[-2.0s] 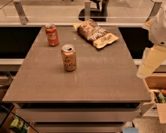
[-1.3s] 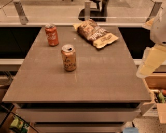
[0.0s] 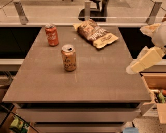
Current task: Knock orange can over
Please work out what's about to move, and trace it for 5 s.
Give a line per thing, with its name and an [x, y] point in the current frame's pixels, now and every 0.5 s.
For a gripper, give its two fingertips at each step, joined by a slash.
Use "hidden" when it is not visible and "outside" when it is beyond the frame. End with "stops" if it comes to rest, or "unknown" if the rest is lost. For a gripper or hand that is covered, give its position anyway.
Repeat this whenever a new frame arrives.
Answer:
robot gripper: [128, 71]/[141, 29] [124, 72]/[138, 32] [121, 73]/[134, 36] [116, 74]/[129, 39] [110, 75]/[122, 41] [104, 75]/[115, 44] [96, 78]/[107, 46] [89, 79]/[100, 47] [83, 78]/[94, 47] [78, 77]/[90, 47] [74, 75]/[85, 46]

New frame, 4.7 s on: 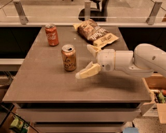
orange La Croix can: [69, 58] [69, 58] [69, 58] [69, 58] [67, 59] [66, 60] [65, 61] [65, 61] [68, 60] [72, 57] [76, 55]
robot gripper: [77, 76]/[88, 46] [73, 75]/[83, 46] [68, 75]/[78, 46] [65, 74]/[74, 47] [61, 69]/[70, 50] [59, 65]/[67, 52] [59, 65]/[66, 52] [58, 64]/[66, 52] [61, 63]/[69, 51] [65, 61]/[73, 48] [70, 60]/[77, 46]

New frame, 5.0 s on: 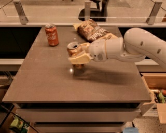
orange La Croix can: [76, 55] [78, 53] [79, 52] [79, 53] [80, 55] [83, 54] [85, 52] [87, 52] [88, 54] [87, 57] [86, 58]
robot gripper: [70, 60]/[77, 46] [71, 57]/[77, 45] [72, 57]/[77, 45] [73, 58]/[78, 46] [73, 61]/[78, 47] [76, 60]/[80, 47] [79, 58]/[83, 45] [82, 57]/[85, 45] [82, 60]/[85, 48] [82, 64]/[85, 51] [81, 66]/[84, 53]

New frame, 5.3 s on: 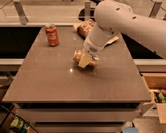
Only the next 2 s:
robot gripper: [81, 66]/[84, 54] [80, 67]/[83, 54] [80, 67]/[83, 54] [80, 68]/[83, 52] [79, 74]/[84, 47]

